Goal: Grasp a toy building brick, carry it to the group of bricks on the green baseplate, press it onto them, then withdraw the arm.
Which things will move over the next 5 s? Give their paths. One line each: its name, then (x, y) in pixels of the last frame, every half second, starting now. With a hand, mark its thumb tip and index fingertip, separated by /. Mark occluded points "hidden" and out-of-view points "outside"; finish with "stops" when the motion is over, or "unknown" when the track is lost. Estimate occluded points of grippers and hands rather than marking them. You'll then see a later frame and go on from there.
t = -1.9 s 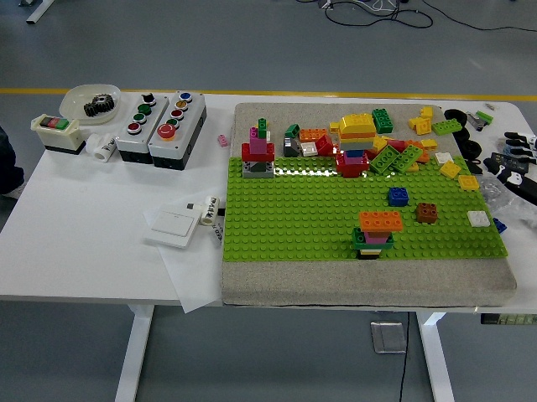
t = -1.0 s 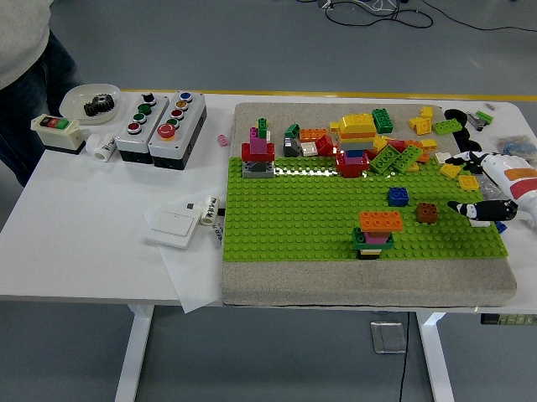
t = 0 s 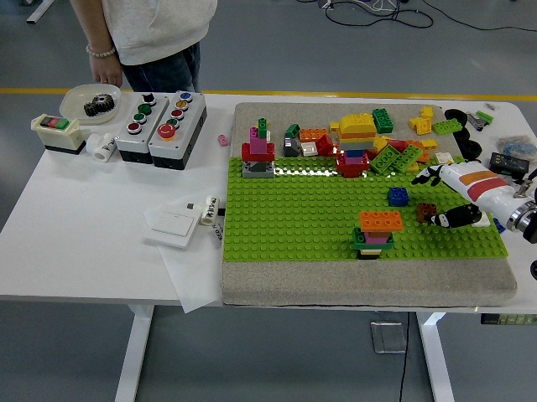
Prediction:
brown toy brick: (426, 213) (426, 213) (426, 213) (426, 213) (426, 213) (426, 213) (426, 213) (426, 213) (425, 212) (426, 205) (424, 197)
white and black robot hand: (425, 218)/(412, 183) (418, 222)/(409, 191) (420, 223)/(416, 197) (420, 223)/(420, 199) (422, 224)/(422, 201) (423, 224)/(426, 202) (422, 224)/(426, 203) (420, 223)/(427, 203) (419, 221)/(427, 202) (419, 214)/(429, 197) (416, 205)/(428, 189)
human hand with bracelet on the left: (121, 85)/(115, 90) (202, 94)/(196, 100) (230, 93)/(224, 100) (274, 82)/(270, 89) (269, 82)/(265, 89) (264, 85)/(260, 91) (263, 86)/(259, 93) (264, 86)/(259, 93) (264, 87)/(260, 93) (264, 88)/(258, 95) (258, 91)/(249, 97)
human hand with watch on the right: outside outside outside (397, 73)/(400, 78) (391, 76)/(393, 81) (386, 77)/(388, 83) (385, 77)/(388, 83) (385, 77)/(388, 83) (385, 76)/(388, 82) stops

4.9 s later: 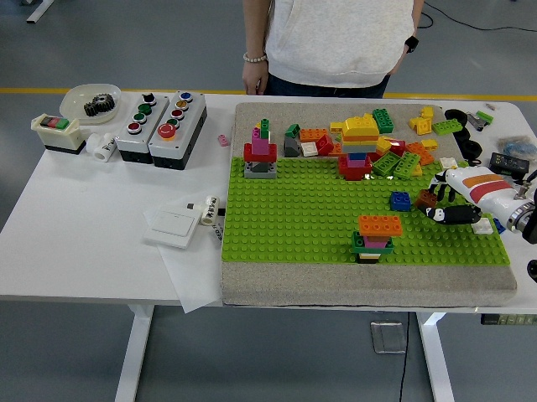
brown toy brick: (425, 200) (416, 186) (398, 194) (384, 205) (381, 215) stops
white and black robot hand: (418, 208)/(430, 192) (409, 194)/(421, 177) (393, 205)/(399, 184) (380, 217)/(382, 193) (377, 226)/(378, 203) (379, 228)/(380, 205) (378, 229)/(380, 206) (378, 229)/(381, 206) (378, 229)/(380, 206) (378, 232)/(378, 206) (380, 234)/(377, 206)
human hand with bracelet on the left: (265, 90)/(258, 97) (230, 93)/(214, 97) (211, 97)/(192, 96) (200, 99)/(180, 95) stops
human hand with watch on the right: (384, 75)/(387, 81) (370, 72)/(372, 79) (381, 69)/(385, 74) (389, 86)/(402, 93) (388, 124)/(409, 139) (382, 139)/(402, 155) stops

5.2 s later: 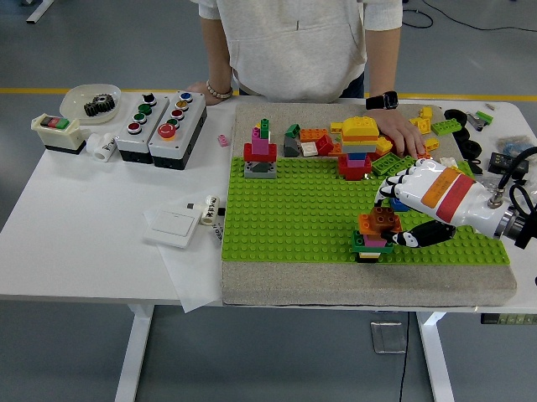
white and black robot hand: (381, 234)/(376, 206) (385, 237)/(372, 202) (390, 233)/(368, 173) (382, 241)/(367, 182) (377, 253)/(368, 203) (378, 255)/(371, 212) (379, 252)/(374, 212) (384, 251)/(379, 217) (385, 251)/(380, 219) stops

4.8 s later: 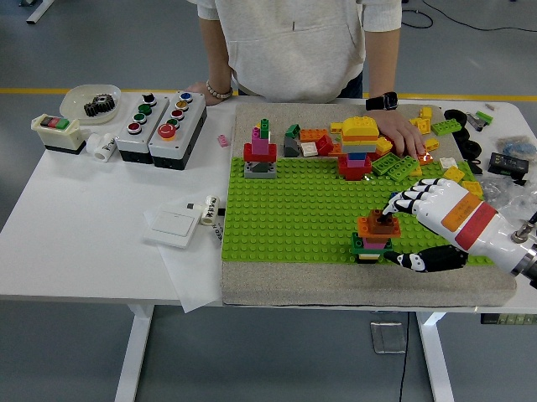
white and black robot hand: (384, 255)/(378, 221) (384, 256)/(378, 222) (383, 257)/(378, 222) (382, 257)/(378, 222) (381, 259)/(377, 224) (378, 260)/(373, 226) (377, 264)/(373, 233) (376, 266)/(373, 236) (377, 261)/(373, 230) stops

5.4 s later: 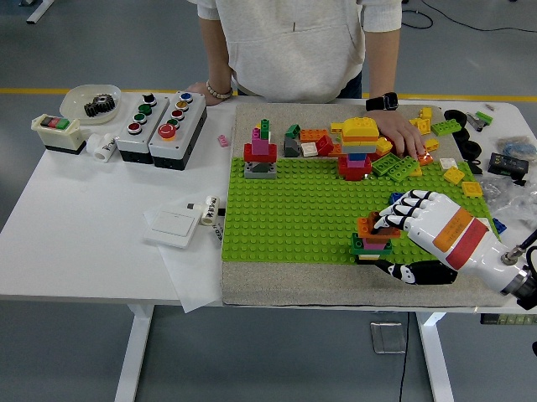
white and black robot hand: (374, 262)/(371, 232) (375, 261)/(372, 231) (378, 256)/(375, 226) (380, 252)/(377, 222) (379, 252)/(376, 222) (379, 254)/(375, 224) (379, 247)/(376, 217) (395, 203)/(396, 172) (425, 149)/(431, 122) (484, 103)/(500, 90) (498, 110)/(515, 98)
human hand with bracelet on the left: (200, 100)/(180, 95) (200, 100)/(180, 95) (200, 100)/(180, 95) (200, 100)/(180, 95) (200, 100)/(180, 95) (200, 100)/(180, 95) (200, 100)/(180, 95) (200, 100)/(180, 95) (200, 100)/(180, 95) (205, 94)/(193, 93) outside
human hand with watch on the right: (383, 140)/(400, 156) (383, 140)/(400, 156) (382, 140)/(400, 155) (379, 137)/(398, 153) (374, 133)/(394, 149) (373, 131)/(393, 146) (373, 128)/(389, 142) (381, 123)/(393, 134) (394, 124)/(402, 133) (399, 127)/(404, 136) (235, 47)/(235, 57)

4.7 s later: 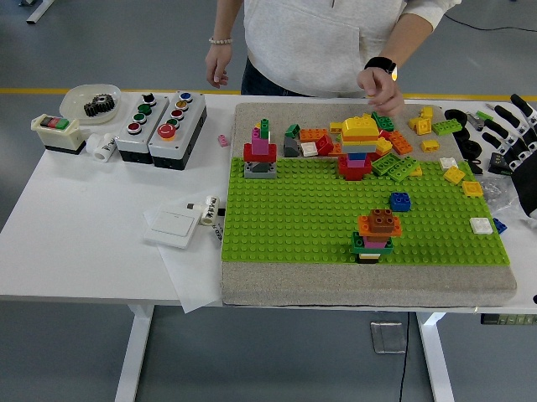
white and black robot hand: (495, 108)/(513, 96) (499, 111)/(517, 100) (496, 115)/(513, 104) (491, 117)/(507, 106) (487, 117)/(504, 106) (490, 114)/(507, 103) (501, 110)/(518, 100) (508, 107)/(526, 95) (511, 107)/(528, 96) (505, 113)/(521, 102) (499, 119)/(514, 108)
human hand with watch on the right: (371, 93)/(372, 103) (144, 16)/(143, 26) outside outside outside outside outside outside outside outside outside

